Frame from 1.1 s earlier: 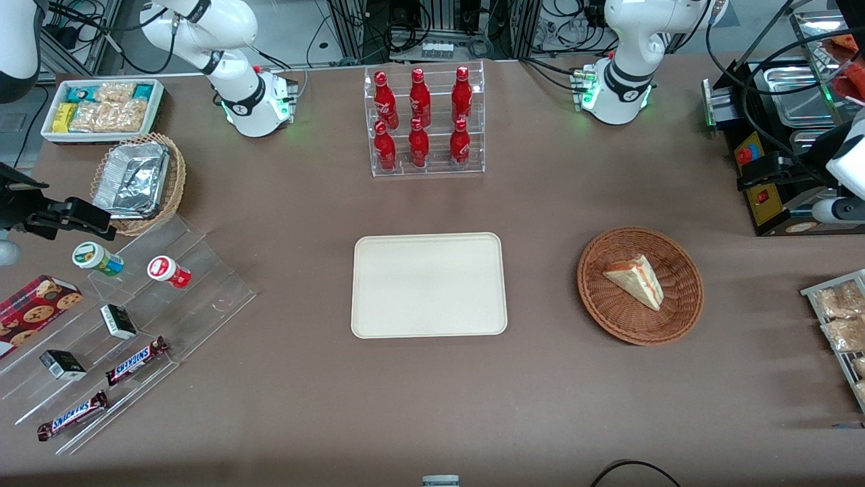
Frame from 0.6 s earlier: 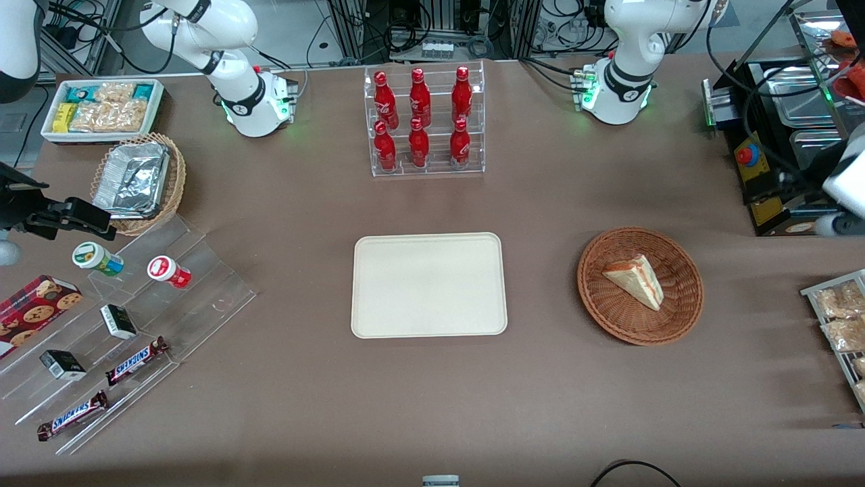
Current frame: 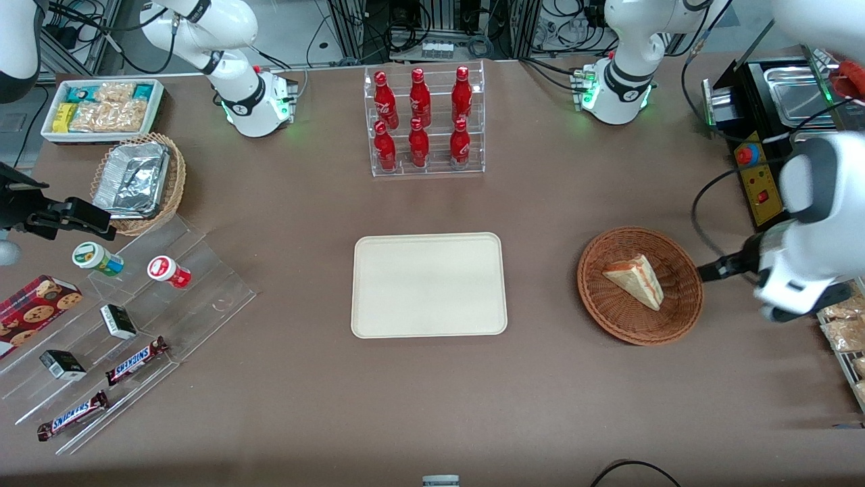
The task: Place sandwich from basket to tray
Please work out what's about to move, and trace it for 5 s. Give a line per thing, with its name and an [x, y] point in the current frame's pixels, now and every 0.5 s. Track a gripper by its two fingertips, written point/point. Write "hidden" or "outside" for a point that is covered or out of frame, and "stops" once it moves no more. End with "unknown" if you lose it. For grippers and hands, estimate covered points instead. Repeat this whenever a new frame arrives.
triangular sandwich: [637, 281] [637, 281] [637, 281] [637, 281] [637, 283] [640, 280] [611, 275] [543, 277] [475, 278] [437, 282] [426, 284]
gripper: [698, 273]/[740, 256] [648, 297]/[676, 268] [644, 288]/[664, 259] [626, 286]/[646, 258] [624, 286]/[639, 266] [630, 280]/[636, 272] [639, 259]/[643, 254] [546, 243]/[552, 240] [459, 251]/[465, 249] [429, 259]/[435, 259] [423, 266]/[429, 266]

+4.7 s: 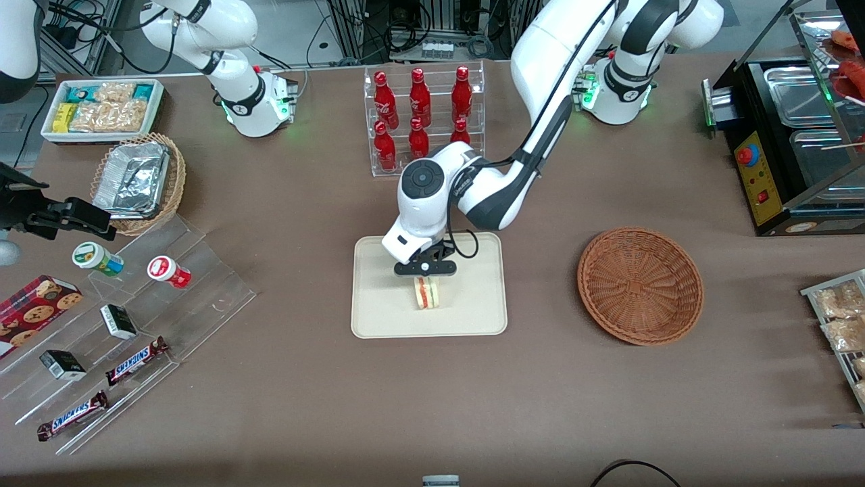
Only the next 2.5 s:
gripper: [422, 264]/[428, 264] [422, 267]/[430, 267] [409, 269]/[440, 267] [454, 254]/[497, 245] [577, 227]/[624, 207] [683, 207]/[738, 193]

